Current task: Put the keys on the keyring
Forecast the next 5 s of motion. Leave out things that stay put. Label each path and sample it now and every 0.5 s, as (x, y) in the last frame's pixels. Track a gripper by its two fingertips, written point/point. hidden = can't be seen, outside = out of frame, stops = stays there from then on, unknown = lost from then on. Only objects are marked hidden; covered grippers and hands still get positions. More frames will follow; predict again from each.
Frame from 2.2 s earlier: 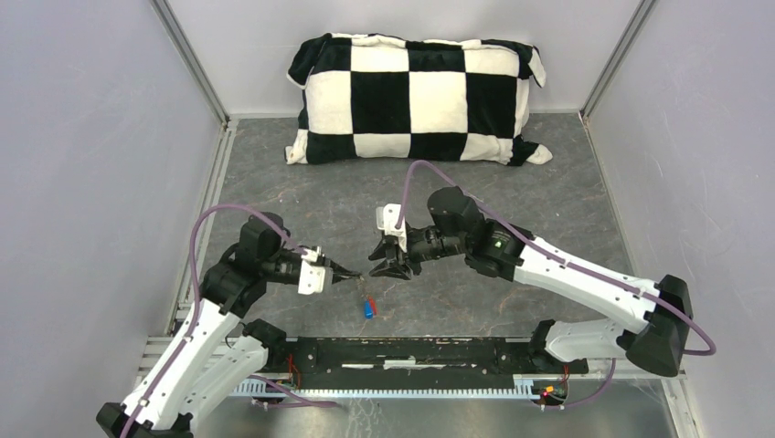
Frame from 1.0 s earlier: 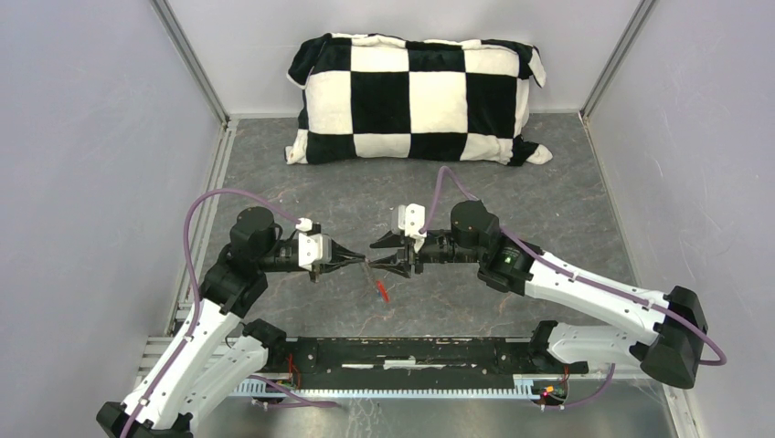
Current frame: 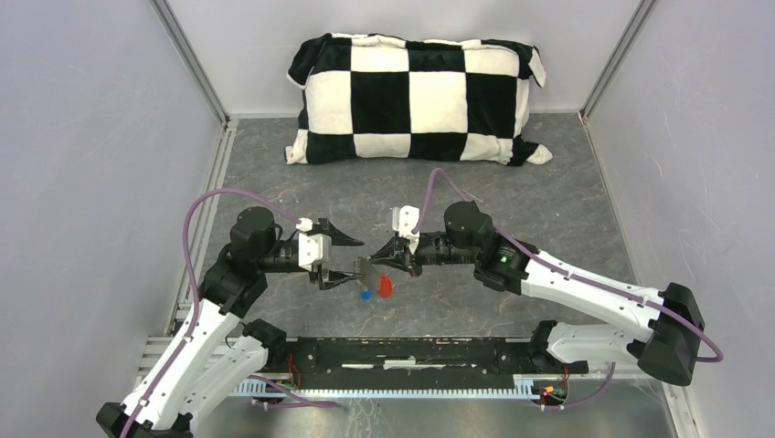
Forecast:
metal keyring holder with red tab: (374, 277) (380, 280) (374, 294) (372, 298) (374, 297) (376, 294) (376, 288) (372, 284) (370, 289) stops
key with blue tag: (366, 292) (377, 286) (369, 310) (369, 308) (370, 312) (368, 300) (365, 291) (361, 285) (360, 286) (362, 294) (362, 294)
robot's left gripper: (364, 245)/(365, 273) (361, 259)/(362, 277) (363, 273)/(363, 282) (363, 280)/(362, 287) (363, 279)/(362, 288) (363, 281)/(363, 281) (360, 279)/(360, 279) stops
robot's right gripper: (370, 258)/(370, 258) (372, 267)/(372, 267) (368, 277)/(368, 277) (365, 279)/(365, 279) (365, 281)/(365, 281) (364, 280)/(364, 280) (365, 280)/(363, 269) (382, 255)/(394, 217) (413, 237)/(434, 220) (395, 227)/(407, 214) (397, 230)/(405, 222)

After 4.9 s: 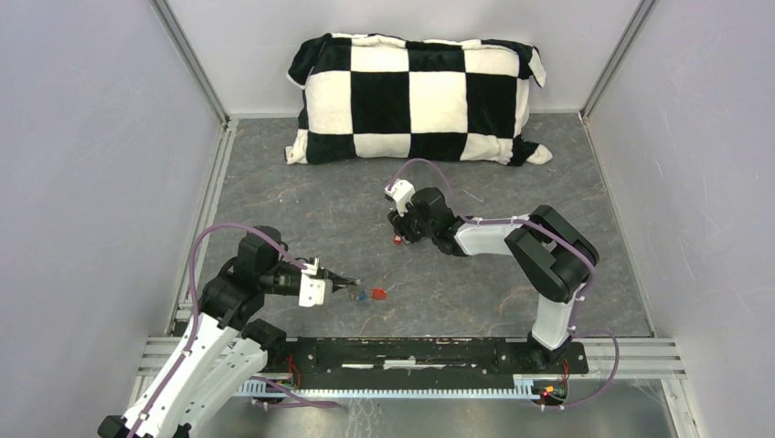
key with red tag: (400, 235) (400, 235) (400, 235) (400, 235) (400, 235) (401, 235) (403, 235) (404, 232) (405, 233) (407, 237) (416, 252)
robot's right gripper: (396, 230)/(405, 221) (401, 225)/(401, 224) (402, 236)/(402, 236) (408, 252)/(417, 242) (387, 211)/(411, 193) (395, 227)/(415, 211) (400, 236)/(420, 221) (409, 252)/(424, 239) (406, 231)/(408, 229) (409, 236)/(411, 234) (419, 257)/(422, 254)

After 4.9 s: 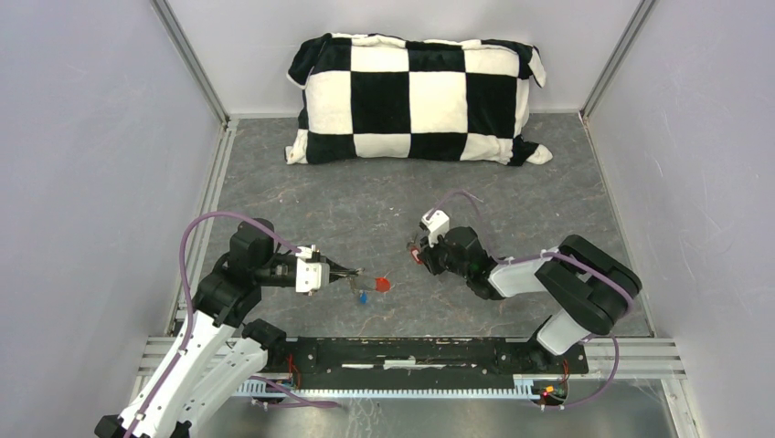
key with red tag: (415, 252) (416, 256) (416, 254) (414, 251) (411, 248) (411, 249) (410, 249) (408, 248) (405, 245) (407, 260) (413, 280)
robot's right gripper: (418, 255)/(420, 252) (411, 263)/(417, 253) (408, 262)/(412, 252) (409, 254)/(410, 253) (409, 252)/(409, 252) (408, 254)/(411, 247) (406, 258)/(410, 247) (405, 254)/(406, 249) (405, 248)/(405, 248) (407, 257)/(407, 257) (415, 283)/(416, 282)

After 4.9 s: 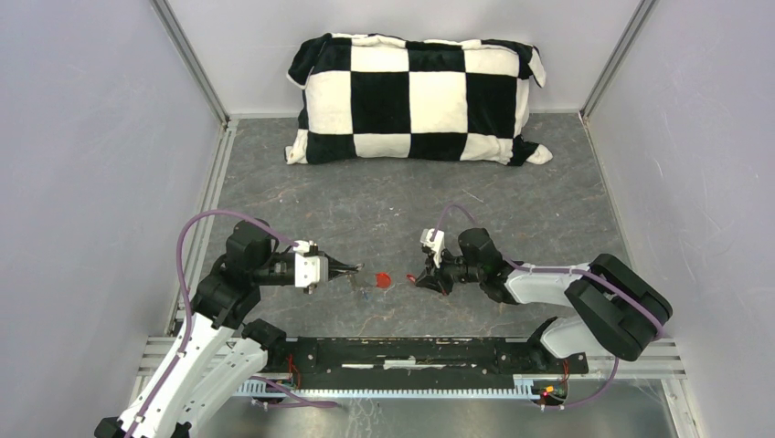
key with red tag: (413, 279) (414, 281) (414, 281) (414, 282) (413, 282) (412, 281) (414, 279) (411, 281) (408, 289) (391, 281) (374, 273)
robot's right gripper: (415, 283)/(415, 282) (418, 284)/(422, 275) (420, 285)/(424, 274) (418, 290)/(420, 285) (417, 282)/(417, 282) (413, 294)/(418, 281) (413, 285)/(413, 285) (412, 281)/(412, 281) (413, 288)/(413, 288) (395, 275)/(395, 275) (371, 270)/(371, 270)

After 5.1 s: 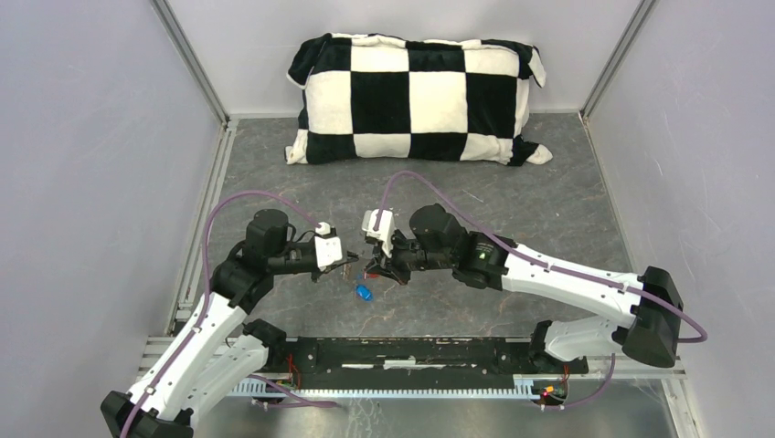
key with blue tag: (363, 290) (362, 290) (363, 289) (362, 289) (360, 287) (357, 284) (355, 280) (355, 268) (355, 268) (356, 267) (358, 262)
robot's right gripper: (366, 269)/(366, 269) (363, 259)/(363, 259) (361, 255)/(361, 255) (358, 254)/(358, 254) (360, 253)/(360, 253) (361, 253)/(361, 253) (361, 254)/(361, 254) (361, 256)/(361, 256) (362, 259)/(362, 259) stops

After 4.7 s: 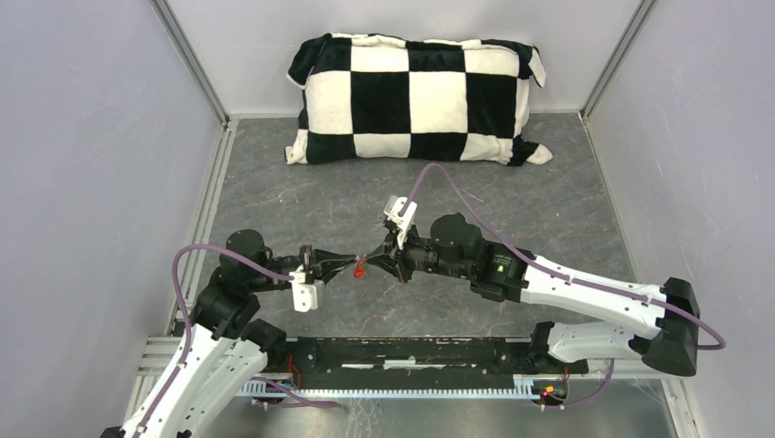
metal keyring holder with red tab: (366, 258) (367, 256) (370, 265) (374, 278) (375, 284) (375, 284) (374, 284) (374, 282) (372, 283) (371, 288) (374, 280)
key with blue tag: (357, 264) (359, 261) (365, 274) (369, 291) (368, 295) (369, 297) (370, 298) (370, 292) (368, 294) (370, 305) (371, 292)
key with red tag: (360, 269) (360, 265) (362, 271) (361, 284) (360, 289) (360, 289) (360, 291) (368, 284) (374, 279) stops
robot's left gripper: (356, 258)/(356, 258) (357, 256)/(357, 256) (358, 260)/(358, 260) (359, 275)/(359, 275) (358, 279)/(358, 279) (358, 279)/(358, 279) (358, 279)/(358, 279) (358, 265)/(356, 282) (359, 265)/(359, 273) (360, 269)/(360, 269) (358, 264)/(358, 264)
robot's right gripper: (366, 258)/(366, 258) (368, 258)/(368, 258) (371, 266)/(378, 245) (374, 275)/(373, 246) (368, 285)/(362, 263) (363, 283)/(358, 268) (360, 277)/(359, 272) (362, 267)/(362, 267) (360, 268)/(360, 268) (360, 271)/(360, 271) (358, 276)/(358, 259)

